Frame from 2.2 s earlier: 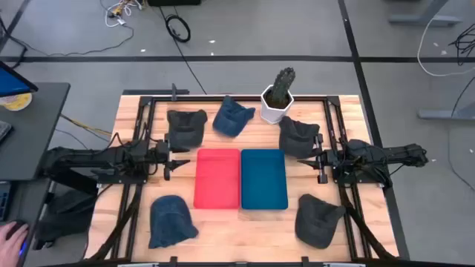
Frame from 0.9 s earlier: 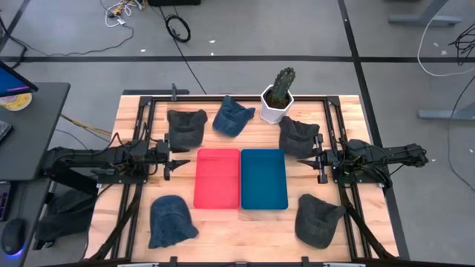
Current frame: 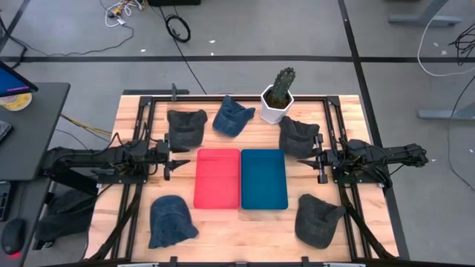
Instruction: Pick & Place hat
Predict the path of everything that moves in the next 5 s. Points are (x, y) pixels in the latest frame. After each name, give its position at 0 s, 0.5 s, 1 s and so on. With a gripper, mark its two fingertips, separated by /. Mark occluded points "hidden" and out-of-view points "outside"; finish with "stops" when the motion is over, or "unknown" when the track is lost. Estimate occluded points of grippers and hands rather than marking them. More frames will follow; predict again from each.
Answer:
robot's right gripper: (297, 161)/(297, 159) (297, 161)/(297, 159) (297, 161)/(297, 159) (297, 161)/(297, 159) (297, 161)/(297, 159) (297, 161)/(297, 159) (297, 161)/(297, 159) (297, 161)/(297, 159) (297, 161)/(297, 159) (297, 161)/(297, 159) (316, 148)/(316, 145)

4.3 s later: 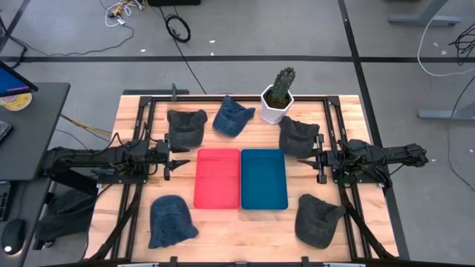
robot's right gripper: (297, 161)/(297, 159) (304, 155)/(304, 153) (341, 140)/(340, 138) (351, 126)/(350, 123) (413, 94)/(411, 92) (436, 86)/(434, 84) (437, 68)/(435, 65) (353, 94)/(353, 91) (335, 154)/(335, 153) (334, 191)/(334, 190) (339, 213)/(340, 211)

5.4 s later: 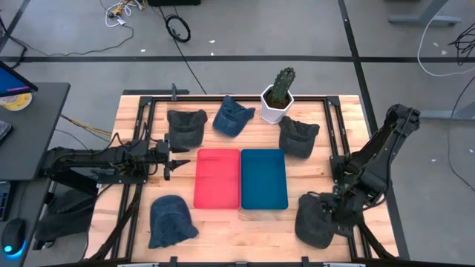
dark gray cap: (318, 221) (318, 221) (317, 223) (317, 223) (306, 209) (292, 192) (276, 178) (264, 179) (262, 183) stops
robot's right gripper: (333, 224)/(333, 222) (326, 226)/(326, 223) (320, 233)/(320, 223) (321, 227)/(321, 224) (321, 230)/(321, 230) (305, 200)/(305, 200) (283, 180)/(283, 180) (268, 178)/(268, 178) (267, 187)/(267, 187) (269, 182)/(267, 174) (284, 161)/(282, 146)

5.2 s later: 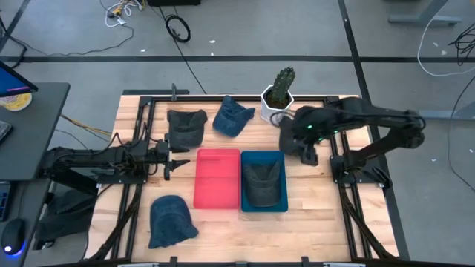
dark gray cap: (298, 137) (298, 137) (298, 137) (299, 141) (299, 142) (299, 142) (298, 143) (303, 143) (303, 147) (286, 164) (266, 180)
robot's right gripper: (293, 152)/(293, 138) (303, 126)/(307, 115) (297, 132)/(301, 123) (297, 140)/(299, 135) (296, 134)/(296, 133) (297, 144)/(299, 138) (293, 149)/(296, 144) (299, 148)/(299, 147) (305, 146)/(305, 146) (287, 166)/(287, 166) (265, 183)/(265, 183)

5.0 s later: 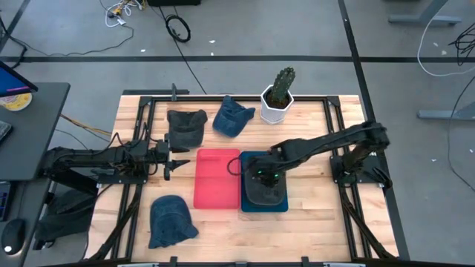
robot's right gripper: (264, 184)/(264, 184) (259, 191)/(259, 190) (256, 193)/(256, 188) (255, 187)/(255, 179) (250, 179)/(250, 170) (276, 178)/(274, 168) (307, 166)/(305, 157) (323, 169)/(320, 160) (312, 165)/(310, 156) (298, 162)/(297, 154) (296, 160)/(296, 152)

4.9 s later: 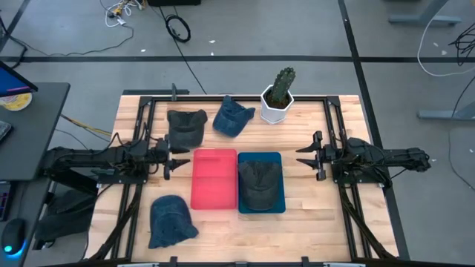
dark gray cap: (186, 128) (186, 128) (186, 128) (186, 128) (186, 128) (186, 128) (185, 129) (180, 127) (187, 134) (215, 171) (221, 185)
robot's left gripper: (190, 151)/(190, 160) (186, 138)/(186, 146) (177, 117)/(183, 126) (180, 125)/(184, 133) (185, 119)/(188, 128) (187, 123)/(190, 131) (184, 128)/(188, 135) (181, 130)/(181, 131) (187, 138)/(187, 138) (208, 174)/(208, 174) (215, 193)/(215, 193)

